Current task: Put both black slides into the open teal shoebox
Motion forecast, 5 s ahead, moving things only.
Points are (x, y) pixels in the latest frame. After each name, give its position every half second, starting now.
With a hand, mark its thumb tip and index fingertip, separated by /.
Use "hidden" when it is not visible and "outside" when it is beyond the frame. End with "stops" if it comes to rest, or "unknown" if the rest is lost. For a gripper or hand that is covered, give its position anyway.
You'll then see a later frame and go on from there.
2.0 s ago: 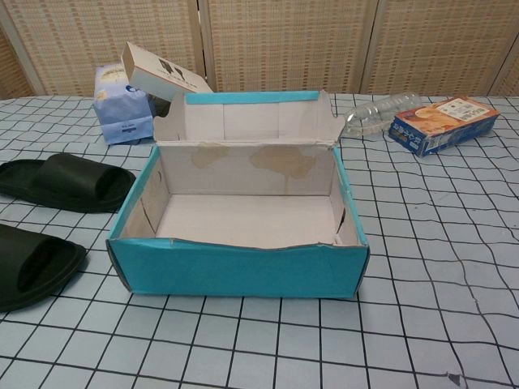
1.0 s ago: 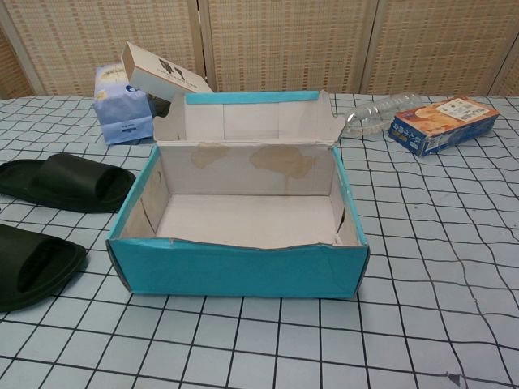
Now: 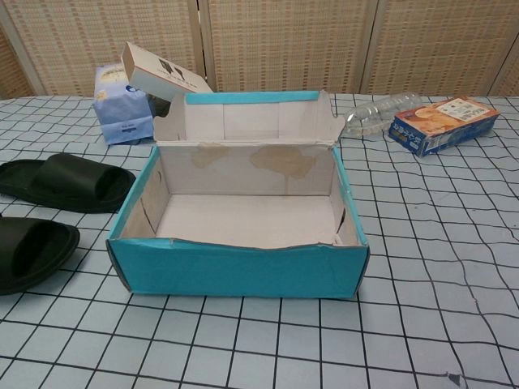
black slide sandal: (10, 256) (18, 163) (118, 144) (261, 164) (268, 163) (264, 168) (237, 184) (229, 197) (235, 195) (230, 203) (230, 203)
teal shoebox: (240, 203) (240, 203) (240, 203) (240, 203) (240, 203) (240, 203) (221, 197) (216, 194) (230, 201) stops
left robot hand: (0, 267)/(1, 216) (0, 185)/(2, 120) (83, 170)/(126, 102) (217, 189)/(267, 120) (246, 186)/(281, 124) (250, 191)/(275, 132) (225, 206)/(250, 152) (221, 220)/(244, 166) (230, 220)/(253, 156) (253, 202)/(261, 153) (229, 128)/(250, 62)

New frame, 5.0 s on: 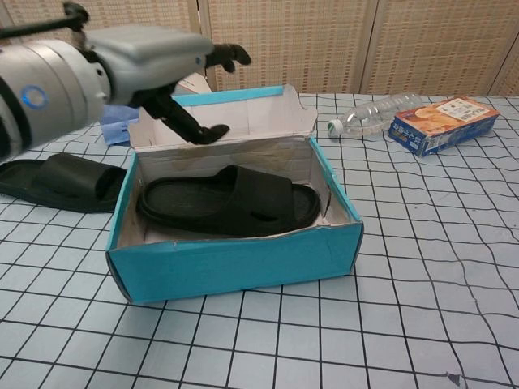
black slide sandal: (62, 184) (62, 184) (62, 184) (62, 185) (59, 186) (44, 177) (31, 141) (61, 112) (182, 144) (234, 160) (231, 180)
left robot hand: (229, 128)/(250, 62) (106, 142)/(122, 88) (84, 178)/(102, 126) (73, 195)/(98, 150) (62, 199)/(95, 161) (47, 184)/(77, 152) (27, 147)/(63, 110) (53, 115)/(94, 74) (172, 145)/(218, 99) (236, 159)/(273, 124) (238, 181)/(273, 151)

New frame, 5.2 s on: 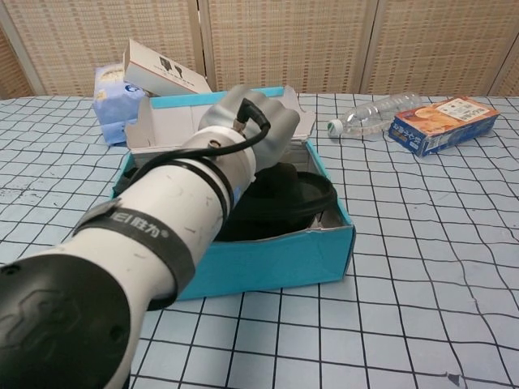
black slide sandal: (225, 207) (226, 208) (228, 215) (212, 217) (204, 214) (204, 205) (200, 194) (193, 205) (186, 221) (180, 231) (180, 230)
black slide sandal: (230, 188) (235, 204) (242, 212) (225, 216) (208, 211) (208, 198) (204, 188) (194, 205) (183, 227) (175, 237) (174, 232)
teal shoebox: (225, 200) (226, 201) (229, 204) (217, 205) (202, 204) (202, 196) (199, 185) (191, 195) (184, 211) (178, 220) (179, 219)
left robot hand: (239, 190)/(273, 162) (253, 203)/(307, 131) (255, 218)/(303, 143) (223, 233)/(269, 168) (195, 228)/(254, 158) (202, 209)/(258, 140) (191, 205)/(252, 136) (172, 233)/(246, 164) (156, 254)/(239, 185) (146, 259)/(232, 186) (151, 250)/(236, 178)

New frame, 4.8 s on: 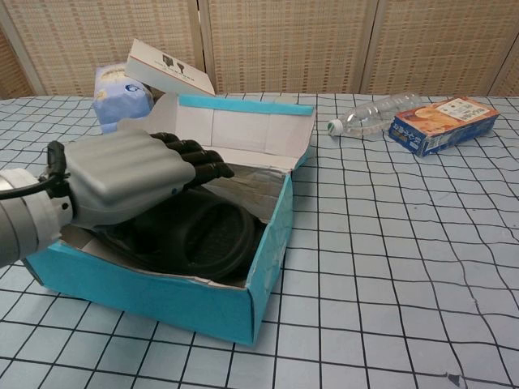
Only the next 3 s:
black slide sandal: (179, 229) (182, 231) (187, 220) (186, 220) (186, 220) (175, 217) (180, 212)
black slide sandal: (174, 231) (174, 233) (178, 224) (178, 224) (178, 224) (170, 222) (171, 217)
teal shoebox: (178, 218) (180, 220) (185, 210) (184, 209) (184, 209) (170, 205) (172, 202)
left robot hand: (147, 250)/(233, 175) (157, 250)/(240, 182) (165, 242)/(239, 176) (161, 248)/(239, 182) (161, 250)/(242, 184) (160, 250)/(238, 179) (153, 243)/(224, 169)
right robot hand: outside (517, 243)/(481, 109) (438, 309)/(283, 182) (389, 314)/(267, 222) (349, 324)/(249, 242) (334, 312)/(245, 245) (327, 296)/(249, 233)

